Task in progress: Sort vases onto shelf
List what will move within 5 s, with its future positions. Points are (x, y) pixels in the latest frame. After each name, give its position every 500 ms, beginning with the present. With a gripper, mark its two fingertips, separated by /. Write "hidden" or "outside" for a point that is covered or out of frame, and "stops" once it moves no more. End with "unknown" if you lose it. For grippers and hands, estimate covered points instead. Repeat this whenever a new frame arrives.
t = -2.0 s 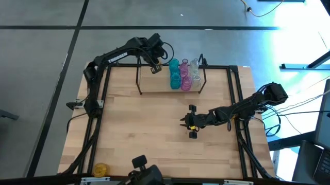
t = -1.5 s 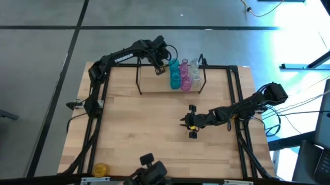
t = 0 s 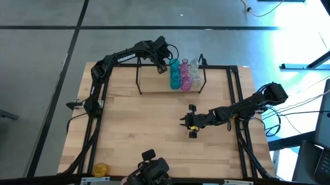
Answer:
robot's left gripper: (163, 62)/(164, 65) (166, 62)/(167, 65) (164, 60)/(166, 63) (158, 62)/(159, 65) (154, 60)/(155, 63) (155, 60)/(156, 63) (158, 62)/(159, 65) (155, 63)/(156, 66) (154, 86)/(154, 90) (152, 109)/(152, 114) (152, 113)/(152, 117)
robot's right gripper: (180, 124)/(180, 120) (180, 124)/(180, 120) (180, 124)/(180, 120) (180, 124)/(180, 120) (180, 124)/(180, 120) (180, 124)/(180, 120) (180, 124)/(180, 120) (180, 124)/(180, 120) (180, 124)/(180, 120) (180, 125)/(179, 121) (198, 125)/(199, 121)

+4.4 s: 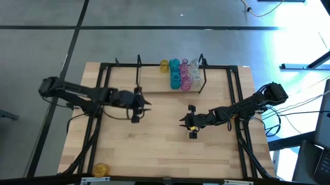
yellow glass vase: (229, 117) (229, 117) (229, 117) hidden (229, 117) (229, 117) (227, 116) (223, 115) (213, 116) (196, 114) (177, 106)
robot's left gripper: (152, 105)/(151, 109) (152, 113)/(152, 118) (153, 113)/(152, 117) (153, 113)/(152, 117) (153, 113)/(152, 117) (154, 115)/(153, 119) (154, 115)/(153, 119) (154, 115)/(154, 119) (154, 115)/(154, 119) (154, 115)/(154, 119) (152, 119)/(150, 123)
robot's right gripper: (180, 125)/(180, 121) (193, 126)/(193, 123) (219, 119)/(221, 117) (227, 118)/(230, 116) (228, 118)/(234, 113) (226, 116)/(230, 113) (228, 118)/(231, 116) (223, 114)/(224, 113) (218, 113)/(218, 113) (201, 112)/(201, 112) (180, 107)/(180, 107)

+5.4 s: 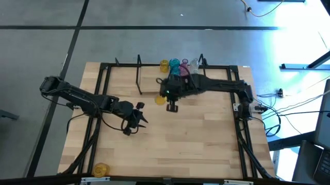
yellow glass vase: (161, 99) (162, 90) (162, 80) (163, 75) stops
robot's right gripper: (167, 96)/(167, 96) (166, 75)/(166, 75) (167, 70)/(167, 70) (166, 71)/(166, 71) (167, 71)/(167, 71) (167, 71)/(167, 71) (167, 71)/(167, 71) (167, 72)/(167, 70) (168, 71)/(168, 68) (166, 72)/(167, 68) (165, 73)/(166, 68)

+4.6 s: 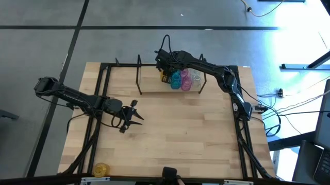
robot's left gripper: (144, 120)/(142, 124) (144, 120)/(142, 124) (144, 120)/(142, 124) (146, 113)/(146, 117) (147, 112)/(146, 116) (149, 108)/(148, 115) (132, 130)/(133, 135) (121, 161)/(123, 168) (107, 169)/(111, 175) (99, 169)/(103, 174) (101, 164)/(105, 170)
robot's right gripper: (166, 72)/(168, 68) (165, 73)/(166, 68) (166, 78)/(167, 72) (177, 90)/(178, 84) (191, 108)/(192, 102) (189, 120)/(190, 114) (187, 133)/(185, 126) (186, 145)/(184, 138) stops

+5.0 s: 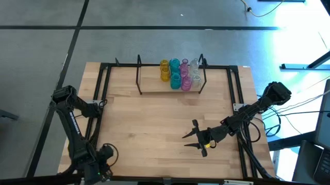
robot's left gripper: (101, 164)/(105, 170) (97, 167)/(102, 172) (98, 169)/(103, 175) (98, 170)/(103, 176) (99, 169)/(104, 174) (101, 169)/(102, 171) (104, 162)/(105, 163) (119, 149)/(120, 151) (139, 131)/(139, 133) (146, 126)/(146, 128) (149, 125)/(150, 128)

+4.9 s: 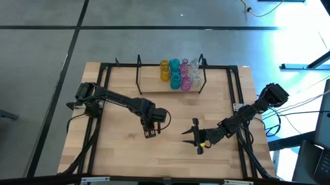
robot's left gripper: (149, 126)/(150, 129) (148, 122)/(148, 126) (150, 118)/(151, 121) (147, 114)/(148, 118) (139, 119)/(140, 123) (145, 120)/(146, 125) (143, 115)/(146, 123) (147, 113)/(150, 121) (149, 115)/(152, 122) stops

